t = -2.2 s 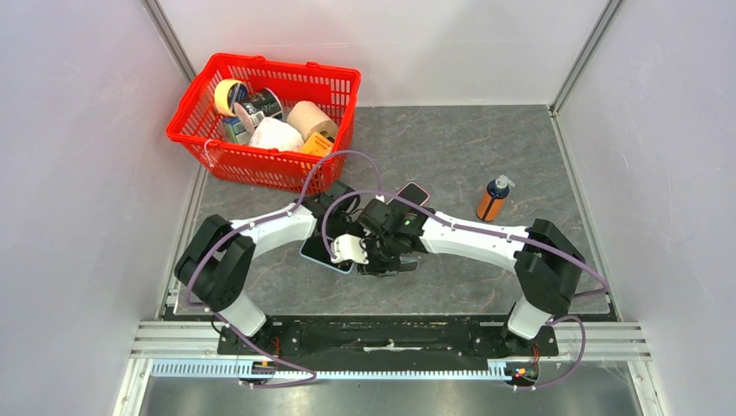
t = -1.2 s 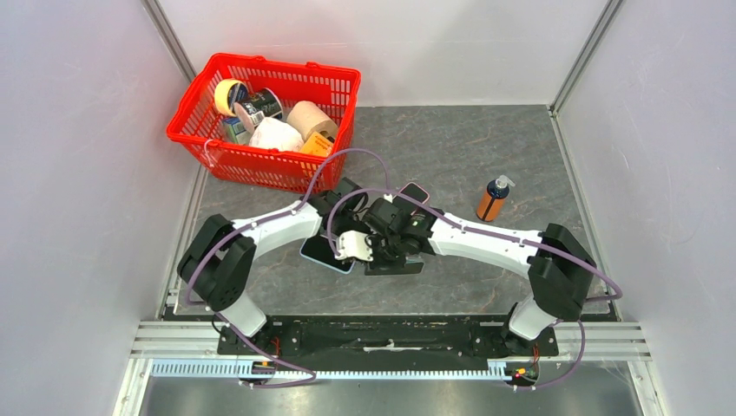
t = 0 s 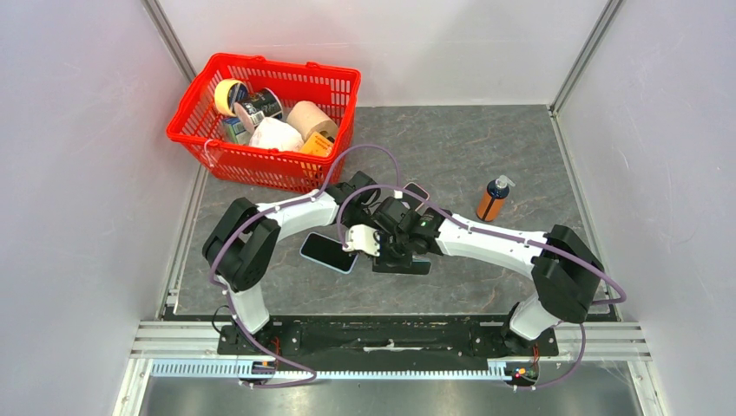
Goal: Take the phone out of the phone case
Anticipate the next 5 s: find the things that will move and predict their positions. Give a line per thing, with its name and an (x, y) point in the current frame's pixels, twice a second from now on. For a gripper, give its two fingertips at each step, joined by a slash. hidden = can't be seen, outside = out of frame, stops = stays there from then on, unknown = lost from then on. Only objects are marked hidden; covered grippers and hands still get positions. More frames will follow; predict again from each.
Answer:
black phone: (401, 264) (396, 264) (391, 263) (388, 263) (386, 263) (390, 262) (396, 261) (401, 263) (411, 260) (418, 245) (410, 227)
clear phone case: (401, 264) (396, 264) (391, 263) (388, 263) (386, 263) (390, 262) (396, 261) (401, 263) (411, 260) (418, 245) (410, 227)
robot's left gripper: (384, 258)/(384, 258) (377, 259)/(377, 260) (375, 260)/(375, 260) (372, 260)/(372, 260) (368, 261)/(368, 261) (369, 258)/(369, 258) (379, 254)/(379, 255) (381, 249)/(382, 255) (371, 229)/(375, 246) (366, 217)/(370, 237) (381, 212)/(383, 224)
robot's right gripper: (390, 263)/(390, 262) (383, 269)/(383, 260) (381, 269)/(380, 262) (379, 269)/(378, 261) (376, 265)/(376, 265) (377, 262)/(377, 262) (387, 261)/(387, 261) (391, 259)/(391, 259) (396, 252)/(396, 252) (412, 233)/(412, 233) (402, 215)/(402, 215)

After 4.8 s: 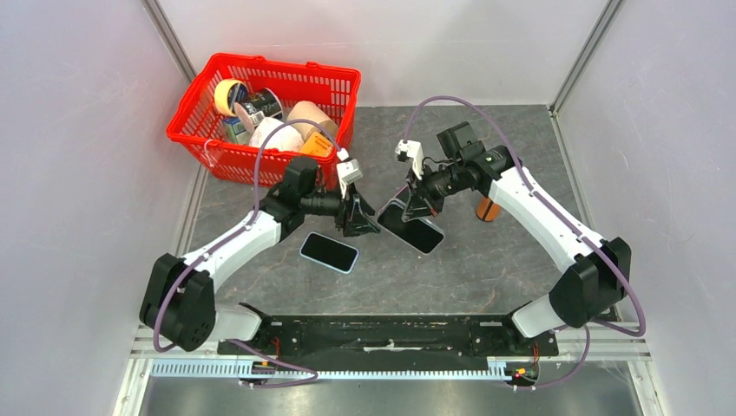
black phone: (411, 226) (410, 228) (411, 230) (409, 238) (409, 245) (409, 248) (413, 241) (423, 228) (443, 216) (467, 216) (492, 223)
clear phone case: (411, 226) (410, 228) (411, 230) (409, 238) (409, 245) (409, 248) (401, 250) (397, 250) (415, 246) (440, 258) (459, 271)
robot's left gripper: (375, 213)/(380, 229) (383, 222)/(383, 233) (383, 229)/(383, 230) (380, 238)/(380, 238) (377, 248)/(377, 248) (379, 246)/(379, 246) (371, 240)/(371, 240) (361, 246)/(361, 246) (383, 246)/(383, 246) (424, 244)/(424, 244) (432, 260)/(432, 260)
robot's right gripper: (404, 216)/(404, 216) (403, 217)/(403, 217) (403, 219)/(403, 219) (403, 226)/(403, 226) (401, 234)/(401, 234) (400, 237)/(400, 237) (402, 230)/(402, 230) (419, 211)/(419, 211) (441, 202)/(441, 202) (477, 193)/(477, 193) (493, 209)/(493, 209)

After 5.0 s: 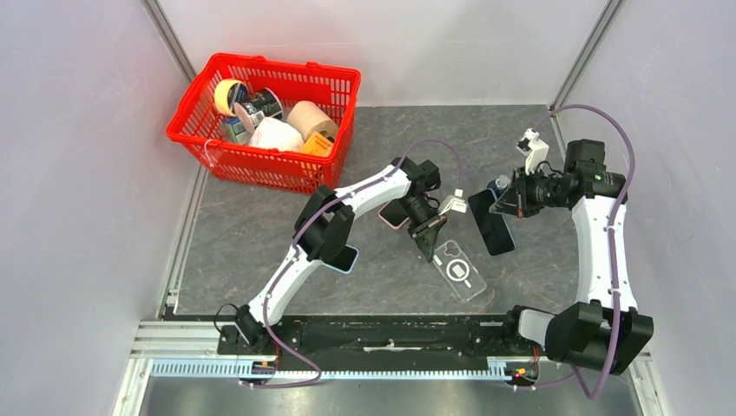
black phone: (491, 222) (506, 241) (511, 247) stops
clear phone case: (459, 271) (468, 259) stops
robot's left gripper: (431, 261)/(431, 261) (440, 250)/(441, 252) (440, 249)/(443, 256) (432, 235)/(439, 252) (415, 218)/(420, 243) (389, 214)/(398, 243) (379, 207)/(391, 237) (380, 202)/(397, 225) (393, 194)/(411, 215) stops
robot's right gripper: (493, 208)/(493, 208) (505, 227)/(505, 227) (509, 234)/(509, 234) (510, 239)/(510, 239) (510, 241)/(510, 241) (510, 239)/(513, 238) (510, 238)/(524, 234) (517, 216)/(545, 207) (520, 209)/(553, 202) (514, 216)/(547, 209) (512, 217)/(544, 210)

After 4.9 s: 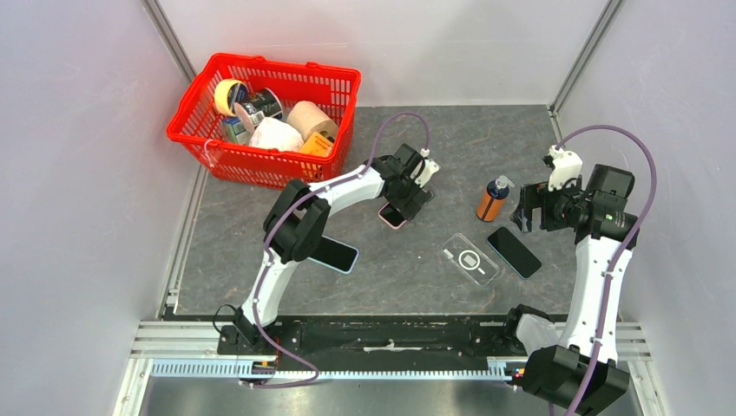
phone in pink case: (404, 206) (404, 206) (403, 208) (396, 215) (388, 222) (385, 209) (384, 212) (386, 213) (391, 212) (403, 214) (410, 221)
robot's left gripper: (394, 196)/(413, 216) (397, 201)/(411, 214) (396, 200)/(410, 215) (391, 209)/(404, 225) (383, 213)/(394, 231) (379, 195)/(391, 217) (378, 198)/(389, 220) (380, 198)/(392, 220) (386, 203)/(387, 205) (375, 198)/(387, 223) (372, 199)/(380, 224)
robot's right gripper: (513, 216)/(545, 209) (509, 223)/(540, 216) (505, 223)/(536, 215) (500, 221)/(529, 213) (464, 217)/(488, 201) (423, 196)/(442, 184) (404, 194)/(419, 183) (397, 202)/(405, 197) (401, 201)/(401, 201) (416, 199)/(417, 199) (426, 214)/(426, 213)

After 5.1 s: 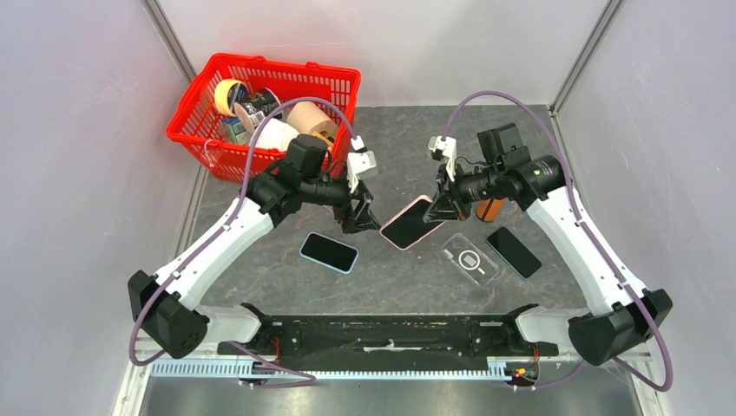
phone in pink case: (412, 222) (407, 217) (404, 216) (403, 224) (401, 229) (395, 230) (385, 230) (383, 233) (384, 238) (376, 225) (382, 227)
robot's left gripper: (374, 200)/(381, 225) (390, 214)/(391, 233) (396, 228)/(395, 231) (391, 236)/(391, 238) (390, 238)/(390, 240) (385, 241)/(386, 243) (372, 236)/(373, 238) (367, 233)/(368, 235) (370, 243)/(371, 246) (363, 232)/(363, 234) (370, 236)/(370, 239)
robot's right gripper: (425, 215)/(425, 214) (418, 210)/(418, 210) (415, 207)/(415, 207) (409, 206)/(413, 189) (402, 203)/(403, 197) (400, 206)/(400, 206) (393, 209)/(393, 209) (391, 209)/(391, 208) (408, 199)/(417, 185) (422, 227)/(429, 200) (410, 236)/(412, 214)

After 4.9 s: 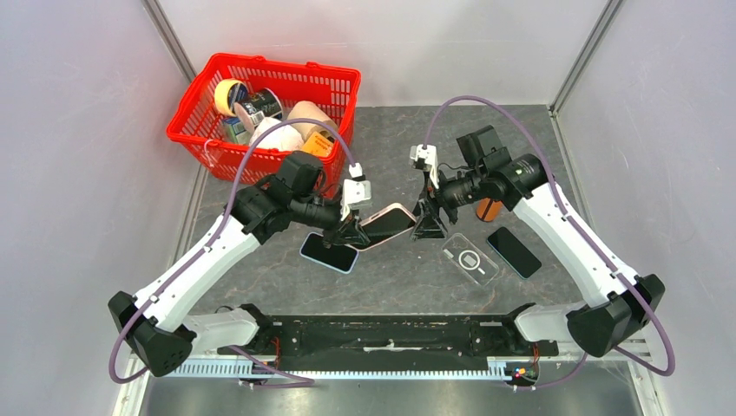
phone in pink case: (382, 228) (384, 225) (385, 235) (379, 264) (378, 265) (382, 239) (383, 231) (381, 238) (376, 247) (379, 254) (384, 271)
robot's left gripper: (369, 236)/(369, 239) (373, 236)/(373, 238) (373, 246)/(373, 249) (366, 264)/(365, 267) (366, 266)/(364, 268) (372, 241)/(372, 244) (374, 242)/(374, 245) (372, 249)/(371, 252) (363, 255)/(362, 258) (368, 259)/(366, 261) (372, 278)/(370, 280)
robot's right gripper: (410, 236)/(413, 213) (410, 231)/(410, 229) (412, 245)/(411, 241) (411, 259)/(410, 257) (412, 259)/(409, 248) (414, 255)/(412, 228) (410, 243)/(409, 231) (409, 245)/(408, 242) (402, 256)/(401, 253) (408, 265)/(406, 261) (406, 249)/(406, 249)

